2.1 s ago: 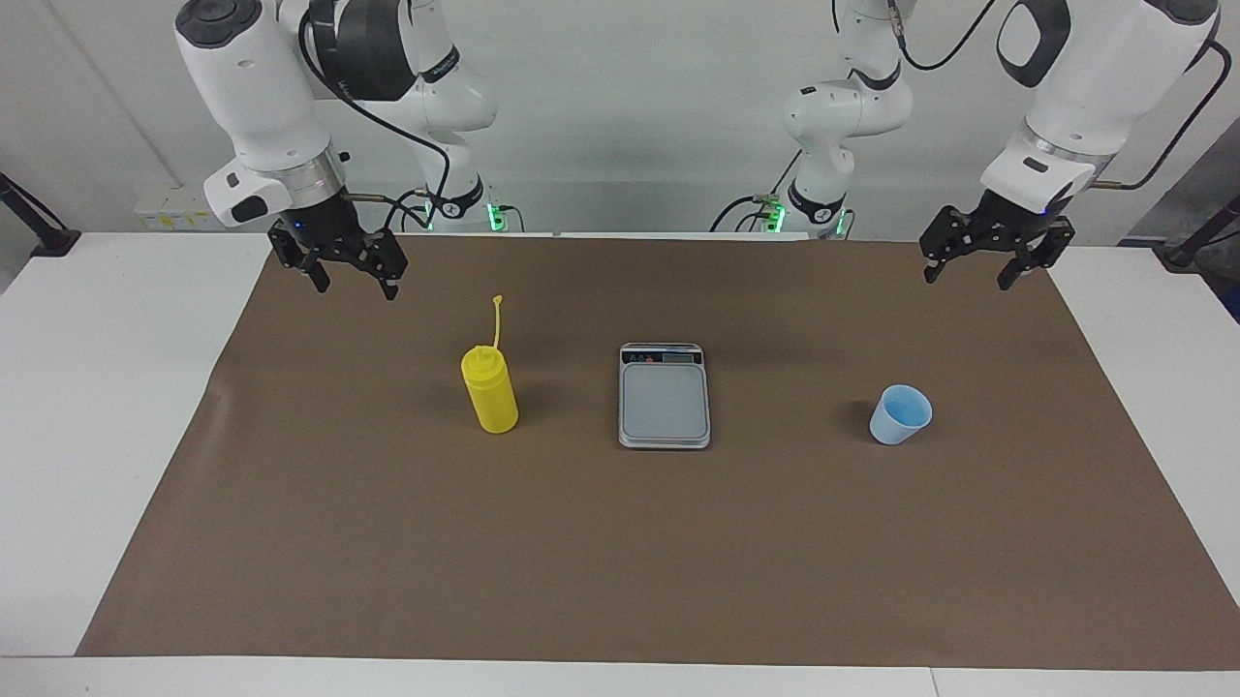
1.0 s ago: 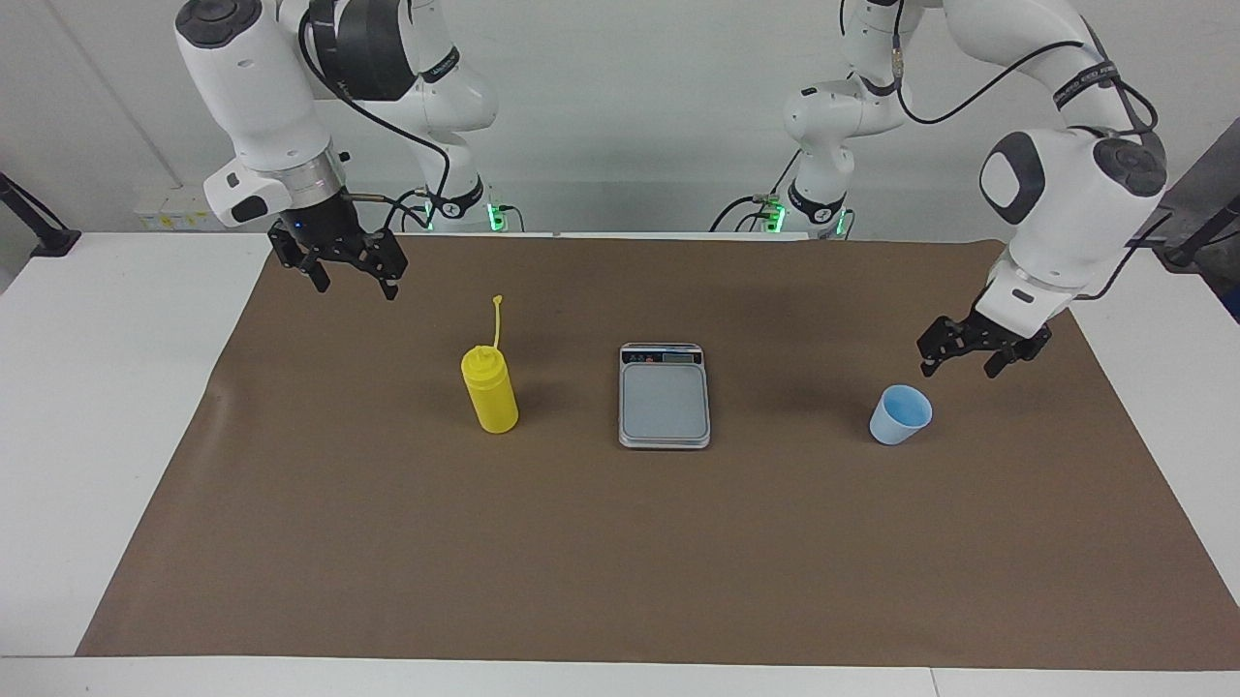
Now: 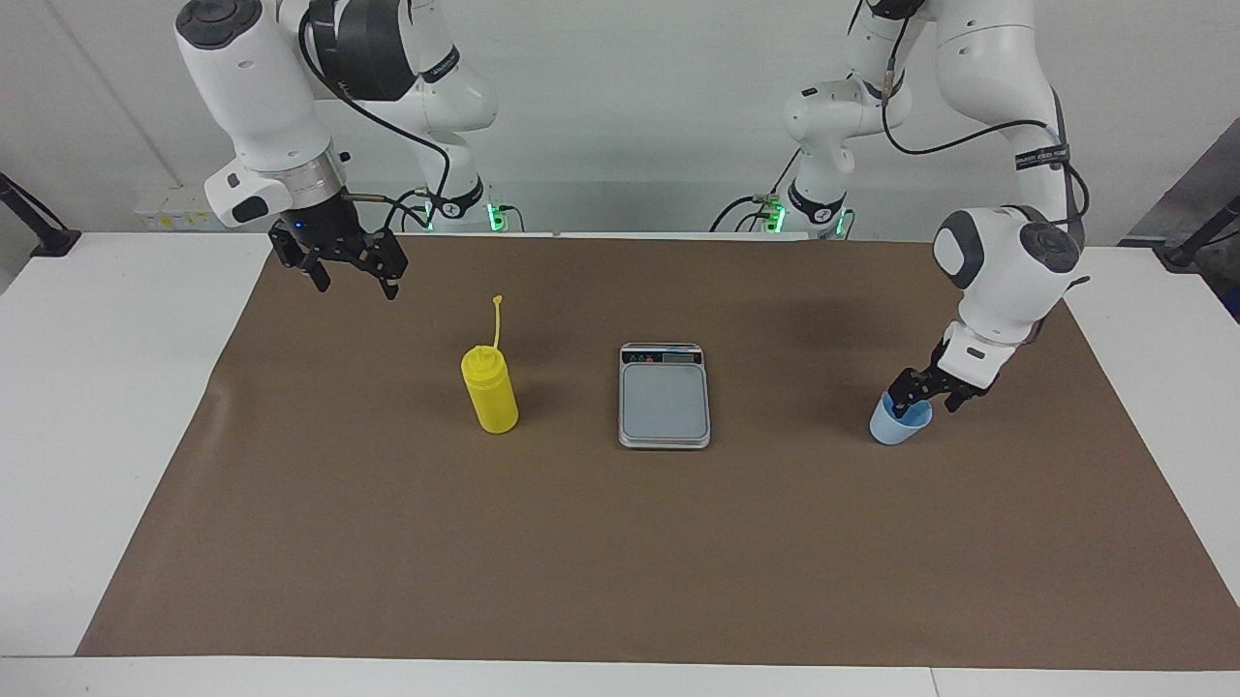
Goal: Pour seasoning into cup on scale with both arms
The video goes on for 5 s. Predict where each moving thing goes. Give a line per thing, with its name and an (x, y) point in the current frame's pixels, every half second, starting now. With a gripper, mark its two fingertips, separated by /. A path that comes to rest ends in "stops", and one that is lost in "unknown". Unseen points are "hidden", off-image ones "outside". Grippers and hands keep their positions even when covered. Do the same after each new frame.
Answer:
light blue cup: (899, 414) (898, 413) (879, 406) (771, 373) (683, 370) (666, 388) stops
robot's left gripper: (903, 414)/(952, 408) (907, 416)/(918, 414) (903, 410)/(905, 410) (792, 380)/(794, 380) (697, 380)/(699, 380) (685, 394)/(687, 394) (685, 400)/(687, 400) (674, 402)/(701, 401) (741, 396)/(800, 390) (837, 362)/(901, 360) (920, 304)/(989, 307)
robot's right gripper: (328, 287)/(391, 294) (330, 285)/(392, 292) (329, 283)/(392, 290) (329, 282)/(392, 290) (329, 282)/(392, 290) (330, 281)/(393, 288) (327, 282)/(390, 290) (329, 274)/(386, 290) (370, 289)/(400, 323) (404, 345)/(416, 391) (432, 381)/(439, 429)

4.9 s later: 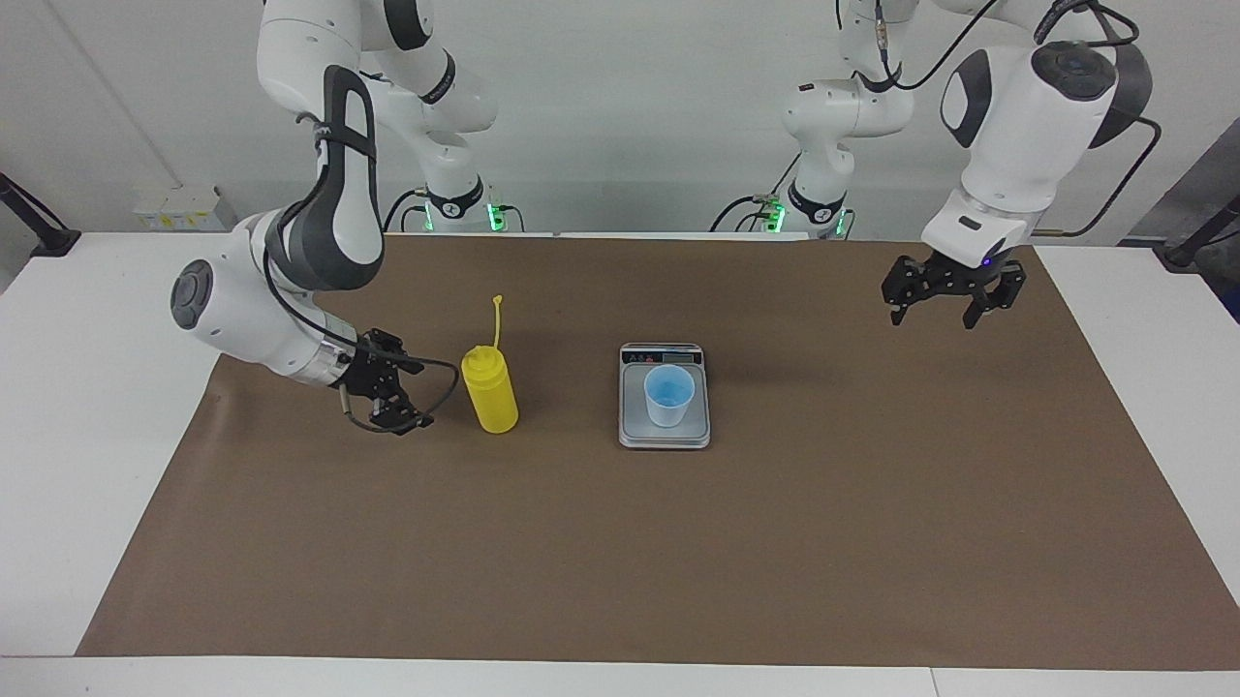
yellow squeeze bottle: (488, 385) (488, 385) (490, 385) (499, 403) (535, 414) (547, 425) (553, 441) (567, 457) (586, 463) (608, 442) (610, 438)
robot's left gripper: (903, 319)/(971, 320) (947, 277)/(1019, 279) (928, 273)/(997, 278) stops
robot's right gripper: (421, 373)/(430, 422) (461, 381)/(467, 429) (487, 369)/(496, 414) (501, 394)/(500, 427) (542, 410)/(540, 437) (550, 418)/(556, 442) (543, 437)/(559, 456) (555, 449)/(579, 464) (578, 455)/(606, 469) (597, 438)/(627, 451) (598, 435)/(630, 448)

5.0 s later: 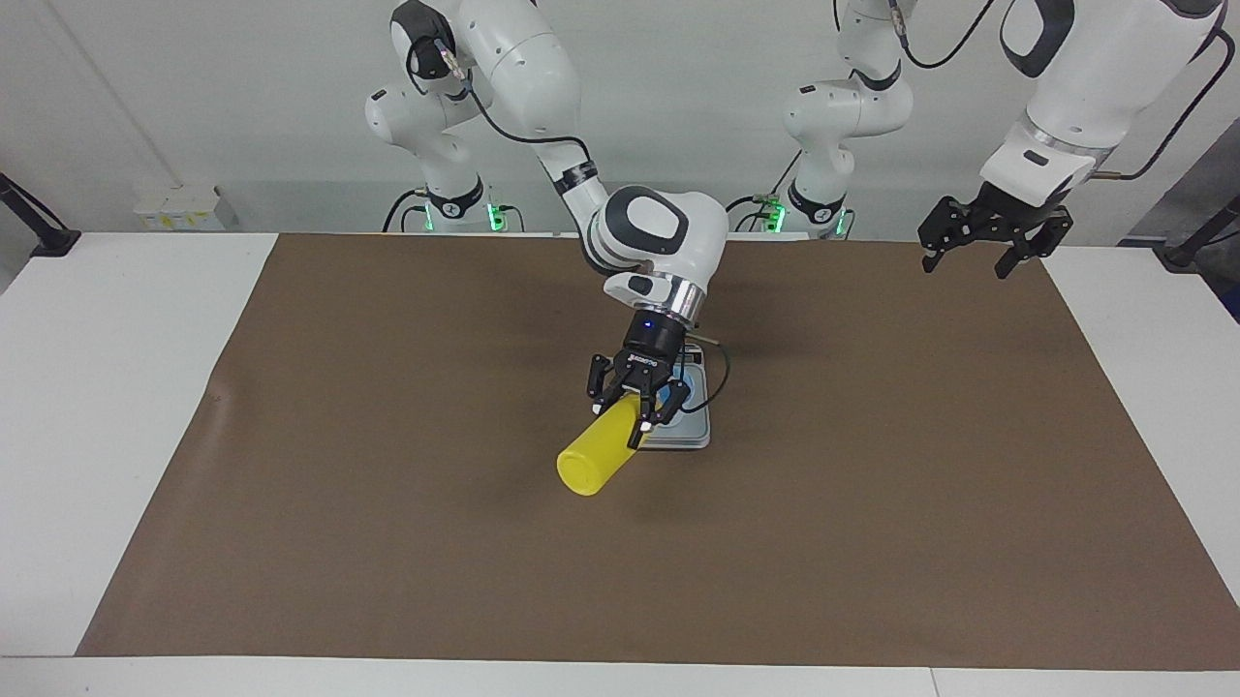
yellow squeeze bottle: (610, 438) (607, 433) (581, 422) (578, 416) (564, 418) (525, 412) (469, 375) (429, 350) (419, 350) stops
robot's right gripper: (599, 435)/(630, 447) (599, 431)/(630, 443) (572, 415)/(594, 430) (577, 410)/(578, 433) (571, 412)/(561, 440) (524, 412)/(515, 441) (475, 371)/(476, 398) (422, 342)/(429, 365) (414, 331)/(427, 367) (369, 312)/(394, 345) (359, 288)/(410, 304)

